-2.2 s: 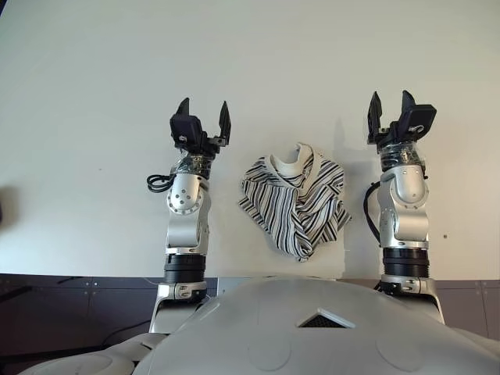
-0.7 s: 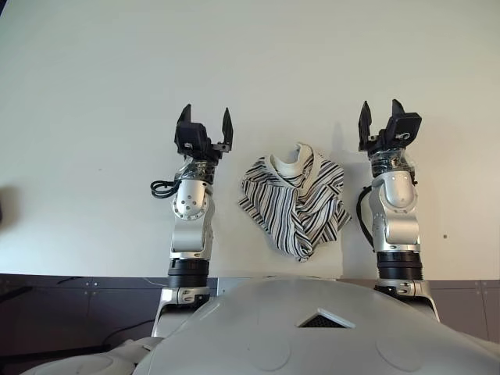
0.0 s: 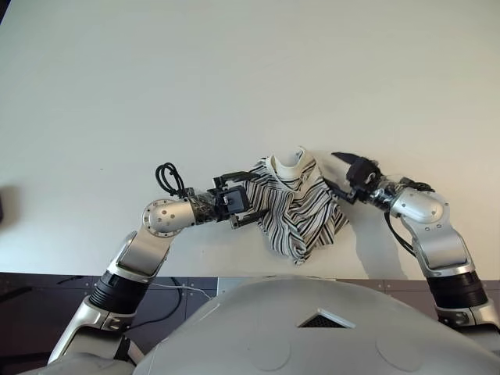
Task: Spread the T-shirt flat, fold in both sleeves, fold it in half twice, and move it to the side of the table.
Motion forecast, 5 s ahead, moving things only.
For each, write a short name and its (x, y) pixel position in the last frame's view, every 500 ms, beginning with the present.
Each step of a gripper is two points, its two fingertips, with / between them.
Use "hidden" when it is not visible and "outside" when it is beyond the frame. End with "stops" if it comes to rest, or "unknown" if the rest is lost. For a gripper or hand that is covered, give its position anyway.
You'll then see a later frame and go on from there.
striped T-shirt: (293, 204) (272, 213) (276, 211) (279, 209) (279, 209) (279, 209) (279, 209) (279, 209) (279, 209) (279, 209) (283, 192)
left gripper: (260, 176)/(269, 210) (247, 167)/(249, 203) (241, 165)/(248, 201) (233, 160)/(245, 190) (224, 165)/(237, 181) (227, 182)/(233, 189) (230, 192)/(233, 193) (232, 193)/(234, 194) (233, 194)/(235, 196) (235, 195)/(237, 196) (234, 173)/(236, 174)
right gripper: (331, 153)/(323, 179) (309, 177)/(307, 205) (343, 160)/(334, 186) (372, 145)/(356, 168) (367, 145)/(354, 166) (362, 148)/(350, 168) (361, 150)/(348, 167) (361, 153)/(347, 167) (354, 157)/(345, 173) (345, 164)/(343, 175) (353, 150)/(352, 152)

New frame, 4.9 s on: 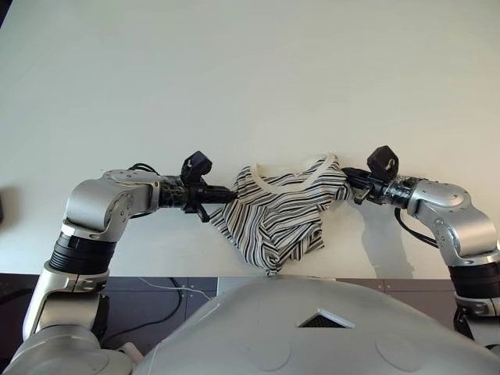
striped T-shirt: (279, 209) (298, 124) (313, 50) (317, 34) (317, 66) (298, 102) (290, 118) (289, 127) (289, 130) stops
left gripper: (236, 195)/(237, 196) (226, 86)/(228, 87) (219, 0)/(221, 0) outside outside (218, 26)/(220, 28) (213, 11)/(217, 12) (232, 107)/(235, 115) (248, 181)/(250, 193) stops
right gripper: (342, 169)/(341, 171) (397, 75)/(396, 76) (441, 0)/(440, 0) outside outside (395, 0)/(393, 0) (371, 19)/(366, 27) (360, 133)/(357, 146) (352, 193)/(350, 205) (342, 180)/(339, 192) (347, 184)/(345, 195)

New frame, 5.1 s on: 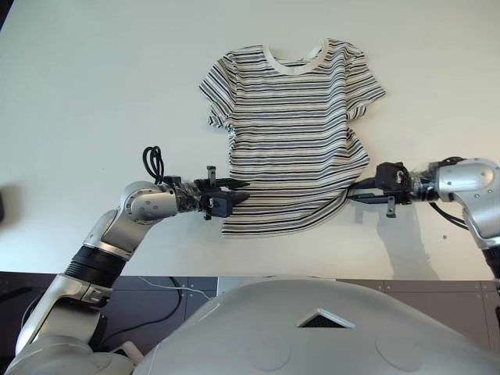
striped T-shirt: (291, 132) (298, 144) (298, 145) (298, 149) (294, 164) (289, 170) stops
left gripper: (250, 184)/(250, 195) (246, 189)/(246, 202) (244, 190)/(244, 202) (240, 193)/(241, 205) (231, 208)/(232, 220) (212, 172)/(216, 183) (190, 110)/(196, 112) (194, 113)/(196, 107) (197, 113)/(199, 108) (182, 102)/(183, 97) (175, 98)/(177, 91)
right gripper: (349, 186)/(347, 197) (373, 236)/(372, 247) (378, 224)/(377, 235) (375, 240)/(373, 251) (383, 253)/(382, 264) (392, 215)/(388, 225) (396, 164)/(390, 174) (385, 163)/(379, 172) (380, 167)/(374, 175) stops

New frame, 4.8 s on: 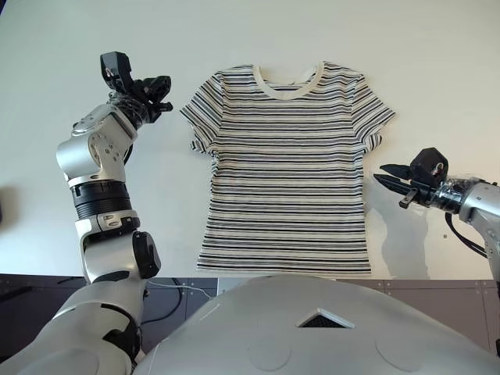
left gripper: (168, 85)/(170, 78) (184, 116)/(186, 109) (192, 112)/(194, 109) (197, 94)/(198, 92) (217, 83)/(219, 81) (245, 100)/(247, 95) (234, 126)/(241, 134) (245, 137)/(252, 146) stops
right gripper: (380, 167)/(373, 175) (377, 167)/(372, 175) (377, 167)/(370, 176) (374, 171)/(368, 179) (369, 173)/(364, 180) (365, 174)/(359, 182) (399, 136)/(396, 132) (391, 119)/(390, 112) (391, 119)/(389, 114) (395, 116)/(394, 113) (366, 87)/(365, 84)

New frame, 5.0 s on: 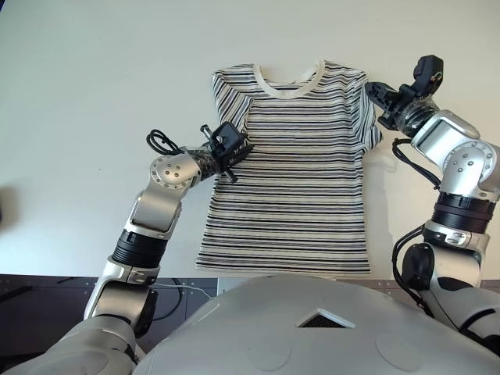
left gripper: (248, 135)/(255, 145) (249, 135)/(256, 145) (249, 134)/(256, 143) (201, 184)/(205, 195) (188, 240)/(186, 251) (205, 239)/(198, 251) (215, 241)/(205, 251) (214, 252)/(209, 255) (212, 260)/(209, 262) (215, 259)/(212, 261) (216, 259)/(213, 260)
right gripper: (366, 87)/(365, 84) (334, 92)/(332, 88) (340, 91)/(338, 84) (371, 199)/(368, 206) (384, 218)/(382, 225) (381, 211)/(379, 218) (380, 208)/(377, 214) (380, 209)/(377, 215) (382, 232)/(381, 241) (362, 259)/(369, 270) (361, 259)/(369, 271)

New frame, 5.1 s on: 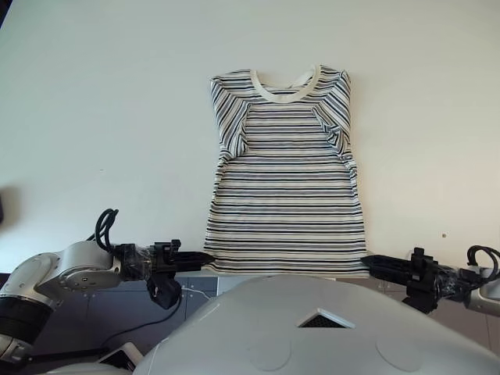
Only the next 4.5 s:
striped T-shirt: (284, 175) (284, 175) (284, 175) (285, 175) (295, 137) (291, 90) (290, 104) (292, 109) (309, 124) (277, 123)
left gripper: (216, 259)/(213, 260) (214, 254)/(212, 255) (215, 253)/(212, 255) (216, 255)/(214, 258) (197, 159)/(198, 163) (198, 37)/(200, 40) (211, 69)/(213, 72) (211, 69)/(217, 74) (264, 138)/(264, 153) (221, 98)/(223, 112)
right gripper: (360, 259)/(370, 271) (355, 266)/(362, 277) (357, 259)/(362, 263) (364, 249)/(366, 252) (425, 119)/(426, 123) (383, 19)/(382, 22) (361, 43)/(359, 49) (354, 61)/(349, 76) (357, 134)/(359, 146) (302, 162)/(305, 177)

